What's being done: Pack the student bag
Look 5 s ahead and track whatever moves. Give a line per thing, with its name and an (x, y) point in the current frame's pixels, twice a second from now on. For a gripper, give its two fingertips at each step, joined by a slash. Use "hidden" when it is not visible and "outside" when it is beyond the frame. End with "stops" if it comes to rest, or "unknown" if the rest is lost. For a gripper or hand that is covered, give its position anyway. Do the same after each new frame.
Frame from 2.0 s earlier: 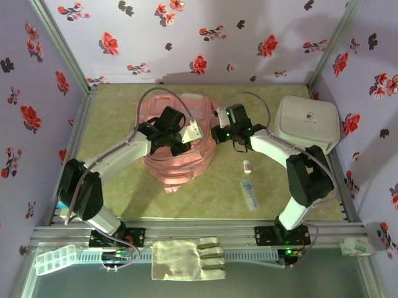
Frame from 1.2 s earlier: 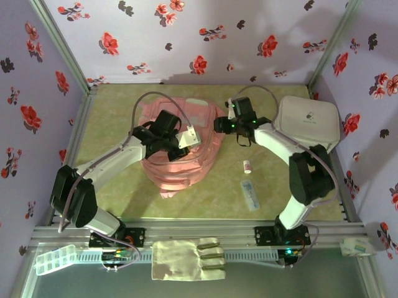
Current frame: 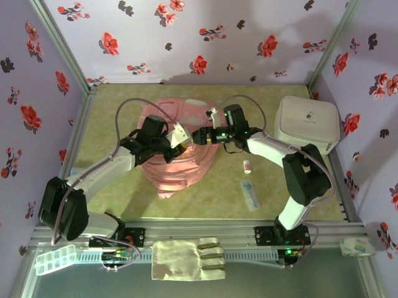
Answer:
robot's left gripper: (185, 147)/(185, 147) (185, 147)/(185, 147) (185, 146)/(185, 147) (185, 146)/(185, 146) (187, 147)/(189, 149) (169, 135)/(182, 143) (175, 134)/(184, 133) (174, 132)/(184, 130) (158, 131)/(172, 128) (167, 154)/(181, 153) (180, 163)/(191, 163)
robot's right gripper: (190, 138)/(198, 137) (194, 142)/(199, 139) (194, 149)/(201, 144) (200, 147)/(200, 147) (198, 156)/(198, 156) (196, 158)/(196, 158) (195, 162)/(195, 161) (186, 165)/(190, 163) (202, 148)/(215, 149) (203, 142)/(212, 146) (197, 142)/(202, 144)

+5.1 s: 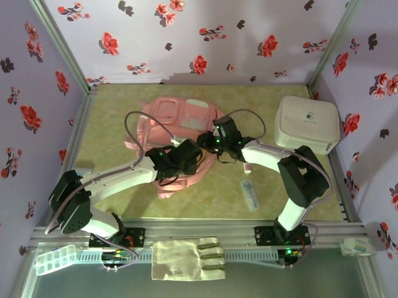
pink backpack: (178, 143) (178, 143) (178, 142) (182, 142) (187, 141) (191, 140) (192, 138) (192, 138) (192, 137) (191, 134) (188, 133)
robot's left gripper: (181, 163)/(192, 163) (183, 163)/(190, 163) (185, 162)/(185, 162) (179, 160)/(179, 160) (177, 156)/(177, 156) (187, 157)/(187, 157) (189, 155)/(189, 155) (178, 153)/(178, 153) (170, 146)/(170, 146) (164, 140)/(165, 140) (131, 136)/(150, 135)
robot's right gripper: (197, 142)/(200, 144) (197, 139)/(198, 140) (199, 139)/(199, 139) (208, 136)/(209, 136) (220, 121)/(228, 128) (220, 137)/(225, 145) (215, 137)/(218, 143) (216, 141)/(217, 141) (216, 136)/(216, 137) (212, 132)/(216, 135) (236, 143)/(253, 148)

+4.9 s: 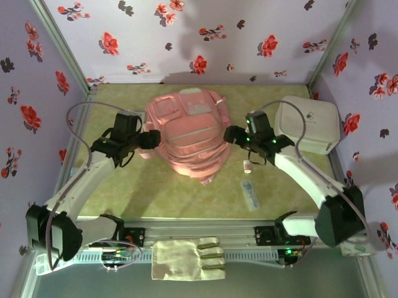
clear plastic stationery case: (250, 195) (250, 195) (249, 195) (246, 194) (246, 193) (243, 191) (240, 183) (242, 176) (244, 172) (244, 169) (234, 159)
robot's left gripper: (140, 135)/(156, 135) (117, 143)/(140, 139) (117, 143)/(140, 139) (119, 144)/(142, 140) (123, 144)/(145, 140) (132, 140)/(154, 138) (176, 133)/(193, 144) (193, 135)/(201, 146) (195, 138)/(199, 143) (197, 141)/(198, 141) (200, 126)/(200, 126)
robot's right gripper: (228, 135)/(244, 141) (251, 180)/(270, 186) (243, 190)/(261, 197) (238, 192)/(252, 198) (240, 195)/(253, 198) (241, 196)/(250, 197) (234, 182)/(243, 183) (238, 176)/(247, 178) (240, 173)/(249, 175) (239, 170)/(248, 173) (228, 159)/(236, 162)

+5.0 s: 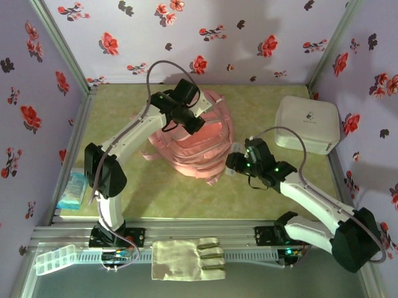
pink backpack: (191, 133) (194, 133) (194, 133) (194, 133) (194, 133) (194, 133) (194, 133) (195, 131) (195, 130) stops
clear plastic stationery case: (234, 159) (216, 131) hidden hidden hidden hidden hidden hidden hidden hidden hidden
robot's left gripper: (200, 126)/(200, 126) (203, 113)/(203, 114) (202, 108)/(202, 109) (202, 109)/(202, 109) (203, 115)/(204, 116) (172, 125)/(187, 124) (170, 138)/(177, 134) (175, 137)/(178, 134) (178, 133)/(179, 133) (183, 133)/(184, 132) (186, 131)/(187, 131)
robot's right gripper: (229, 160)/(237, 163) (211, 130)/(217, 135) (206, 122)/(212, 128) (203, 119)/(210, 127) (219, 121)/(227, 128) (229, 132)/(243, 140) (219, 140)/(232, 145) (214, 138)/(220, 140) (212, 134)/(219, 136) (207, 136)/(217, 139) (192, 146)/(198, 150)

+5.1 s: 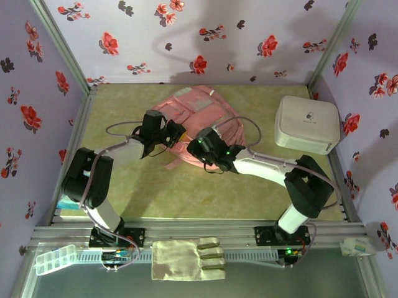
robot's right gripper: (191, 147)/(197, 151) (188, 140)/(194, 144) (188, 140)/(192, 144) (189, 141)/(191, 142) (203, 148)/(204, 148) (205, 149)/(210, 150) (204, 150)/(208, 150) (211, 147)/(212, 147) (216, 145)/(220, 144) (218, 142)/(219, 142) (218, 139)/(218, 139)

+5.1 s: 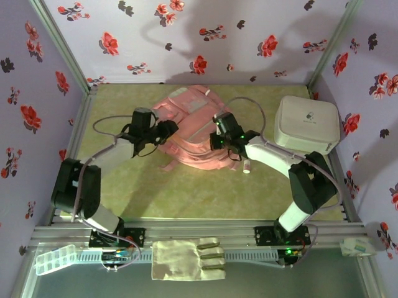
pink backpack: (195, 127) (178, 130) (176, 130) (177, 131) (177, 132) (174, 133) (170, 135) (169, 135) (169, 134) (172, 134) (180, 132)
robot's left gripper: (173, 133)/(178, 128) (155, 144)/(161, 136) (159, 142)/(161, 137) (160, 140)/(160, 140) (158, 142)/(159, 141) (153, 142)/(153, 142) (140, 144)/(146, 135) (145, 143)/(148, 137) (147, 142)/(148, 142) (155, 142)/(155, 142) (167, 140)/(173, 134)
robot's right gripper: (214, 139)/(214, 139) (182, 144)/(182, 144) (176, 146)/(176, 146) (185, 146)/(186, 146) (204, 141)/(205, 141) (203, 138)/(204, 138) (188, 146)/(188, 146) (176, 149)/(176, 149) (184, 145)/(185, 144) (191, 142)/(192, 142) (215, 131)/(225, 131)

